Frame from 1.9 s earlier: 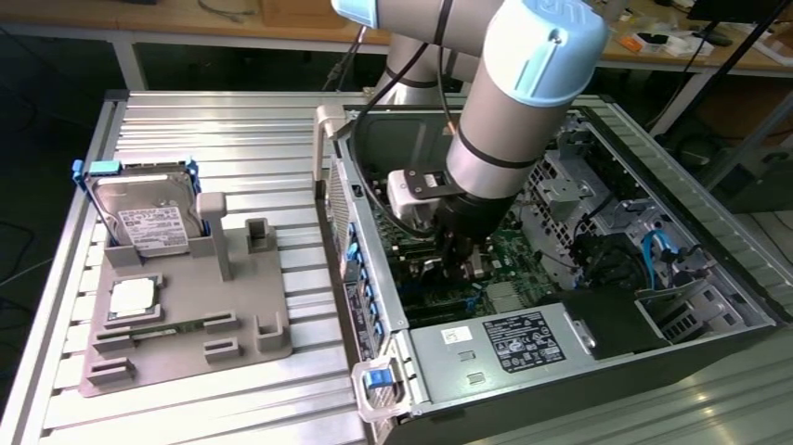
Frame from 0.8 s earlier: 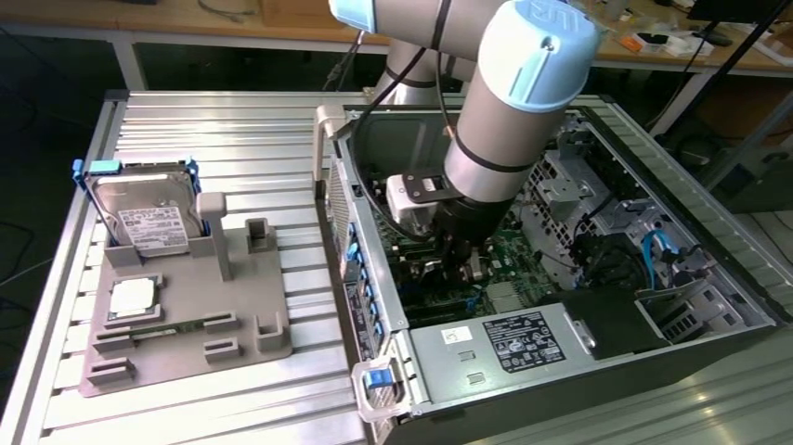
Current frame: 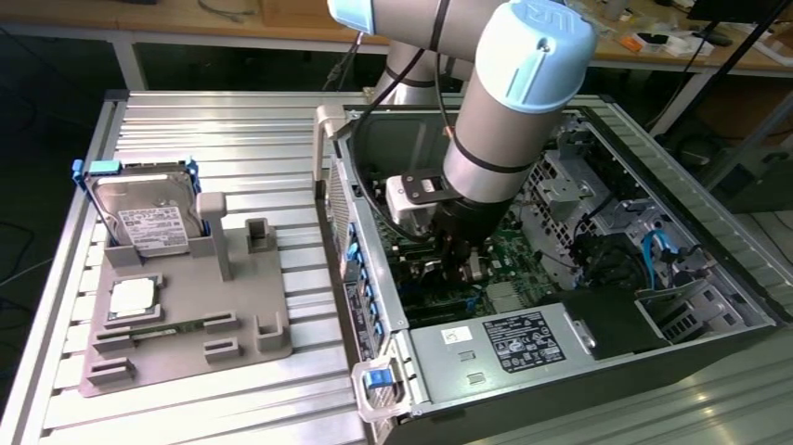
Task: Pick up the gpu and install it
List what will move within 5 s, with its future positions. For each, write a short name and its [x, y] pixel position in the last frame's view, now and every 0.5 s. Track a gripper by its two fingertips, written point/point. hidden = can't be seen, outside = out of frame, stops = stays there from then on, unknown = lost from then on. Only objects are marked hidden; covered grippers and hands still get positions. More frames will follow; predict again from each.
gripper: [438, 267]/[442, 278] [438, 267]/[442, 278] [438, 267]/[442, 278] [437, 265]/[443, 280] [440, 260]/[445, 276] [443, 255]/[449, 271] [445, 251]/[451, 267] [448, 253]/[451, 259] stops

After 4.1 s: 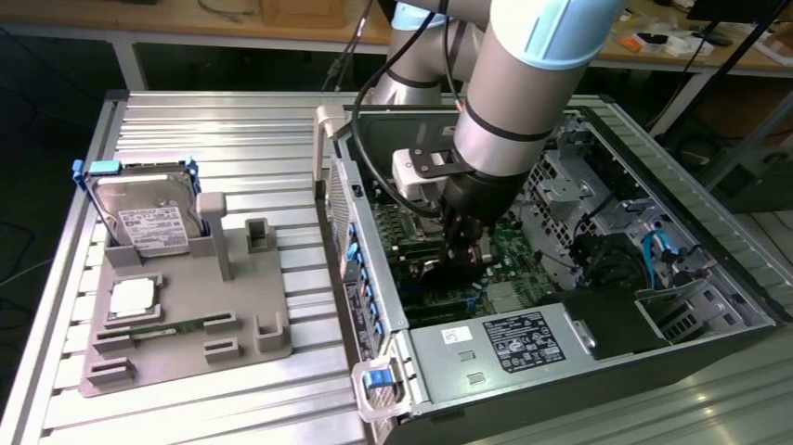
gripper: [450, 254]/[450, 255] [449, 254]/[450, 254] [449, 253]/[449, 254] [446, 254]/[446, 254] [440, 255]/[441, 255] [435, 255]/[435, 256] [422, 257]/[423, 257] [409, 259]/[409, 259] [404, 259]/[404, 259] stops

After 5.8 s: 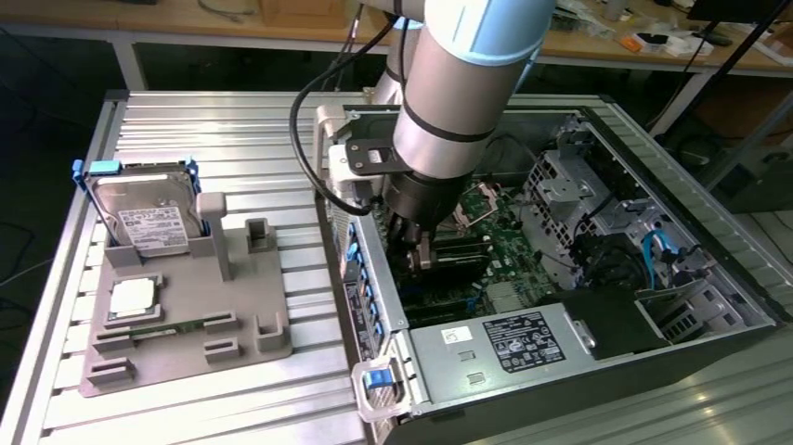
gripper: [395, 261]/[395, 261] [394, 264]/[394, 264] [394, 264]/[394, 264] [393, 265]/[394, 265] [394, 265]/[394, 265] [396, 257]/[396, 257] [397, 251]/[397, 251] [396, 244]/[396, 245] [393, 237]/[394, 238] [389, 237]/[389, 238] [386, 238]/[386, 238]

